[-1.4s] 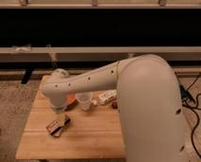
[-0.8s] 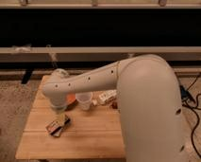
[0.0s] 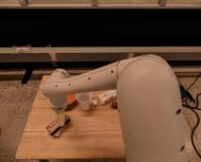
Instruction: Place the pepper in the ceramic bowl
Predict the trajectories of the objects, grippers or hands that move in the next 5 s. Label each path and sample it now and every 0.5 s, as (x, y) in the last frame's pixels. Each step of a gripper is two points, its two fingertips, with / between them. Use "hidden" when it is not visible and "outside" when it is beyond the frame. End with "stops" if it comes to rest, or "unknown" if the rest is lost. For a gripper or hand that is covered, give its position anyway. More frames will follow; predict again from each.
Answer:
dark red pepper: (121, 105) (121, 105) (121, 105) (121, 105) (121, 105) (120, 105) (120, 106) (120, 107) (111, 99) (96, 87) (81, 80)
robot's right gripper: (60, 126)/(55, 105) (60, 126)/(56, 105) (73, 126)/(69, 103) (97, 117)/(95, 95) (111, 109)/(109, 91) (118, 114)/(119, 97) (117, 111)/(118, 103) (117, 107)/(117, 106) (111, 102)/(111, 101) (94, 87)/(94, 86) (77, 78)/(77, 77)

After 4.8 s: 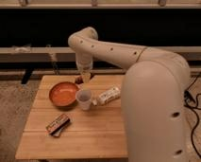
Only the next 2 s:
dark red pepper: (84, 79) (76, 82) (68, 85) (66, 92) (66, 99)
robot's right gripper: (83, 80)/(83, 79) (73, 81)/(70, 77) (71, 93)/(64, 81) (65, 94)/(58, 81) (68, 93)/(60, 81)

